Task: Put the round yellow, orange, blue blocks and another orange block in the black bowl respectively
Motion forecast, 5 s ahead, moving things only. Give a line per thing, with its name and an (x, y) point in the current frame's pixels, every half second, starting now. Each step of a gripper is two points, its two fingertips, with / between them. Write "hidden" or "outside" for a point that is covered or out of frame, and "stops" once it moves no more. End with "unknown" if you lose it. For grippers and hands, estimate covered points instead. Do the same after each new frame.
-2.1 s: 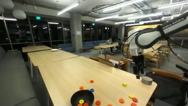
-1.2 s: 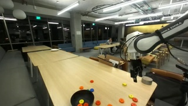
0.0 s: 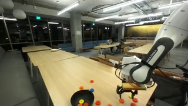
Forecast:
gripper: (132, 98)/(121, 98) (132, 98)/(120, 97) (132, 97)/(121, 96) (131, 92)/(120, 93) (128, 90)/(119, 90) (126, 98)/(116, 98) (131, 96)/(121, 95) (141, 91)/(132, 93) (142, 90)/(133, 93) (140, 94)/(131, 97) (139, 97)/(129, 101)

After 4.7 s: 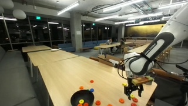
round yellow block: (132, 96) (132, 96) (132, 96) (132, 96) (132, 96) (132, 96) (132, 96) (132, 96) (132, 96) (129, 94) (124, 90)
gripper: (140, 96)/(130, 99) (139, 97)/(130, 101) (138, 96)/(128, 99) (135, 95)/(124, 96) (134, 94)/(124, 93) (134, 94)/(123, 94) (135, 95)/(125, 95) (137, 96)/(127, 97) (135, 96)/(128, 97) (133, 95)/(129, 96) (126, 90)/(123, 90)

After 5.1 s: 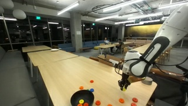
round yellow block: (124, 89) (111, 82) (99, 79) (89, 80) (83, 82) (84, 89) (84, 103) (84, 105) stops
gripper: (125, 89)/(122, 90) (113, 81)/(111, 82) (100, 77)/(99, 79) (90, 79)/(90, 81) (82, 81)/(83, 83) (83, 88)/(84, 90) (84, 87)/(86, 89) (89, 77)/(89, 80) (93, 78)/(91, 82) (92, 77)/(87, 81) (92, 76)/(86, 80)

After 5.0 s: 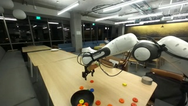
round orange block: (92, 81) (92, 81) (92, 81) (92, 81) (91, 81) (90, 80) (85, 78) (79, 82) (78, 90) (82, 94) (85, 99)
gripper: (92, 76)/(86, 80) (94, 77)/(87, 80) (94, 79)/(88, 81) (95, 80)/(88, 82) (94, 81)/(89, 82) (93, 81)/(90, 82) (86, 77)/(84, 78) (79, 81)/(77, 83) (77, 89)/(76, 92) (80, 93)/(80, 96) (90, 86)/(88, 91)

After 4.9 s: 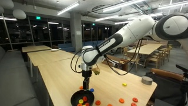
gripper: (87, 89)/(86, 93) (99, 86)/(99, 92) (105, 88)/(109, 96) (103, 88)/(106, 96) (102, 86)/(105, 94) (98, 84)/(101, 92) (95, 85)/(99, 91) (92, 87)/(96, 93) (92, 87)/(95, 93) stops

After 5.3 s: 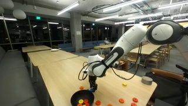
round blue block: (92, 90) (91, 88) (87, 87) (83, 88) (85, 95) (87, 101) stops
gripper: (91, 87)/(94, 92) (91, 87)/(93, 90) (88, 83)/(90, 85) (82, 87)/(86, 89) (84, 91)/(90, 93) (85, 87)/(94, 90) (91, 86)/(96, 91) (95, 90)/(97, 97) (99, 96)/(96, 105) (104, 92)/(98, 99) (105, 91)/(98, 97)

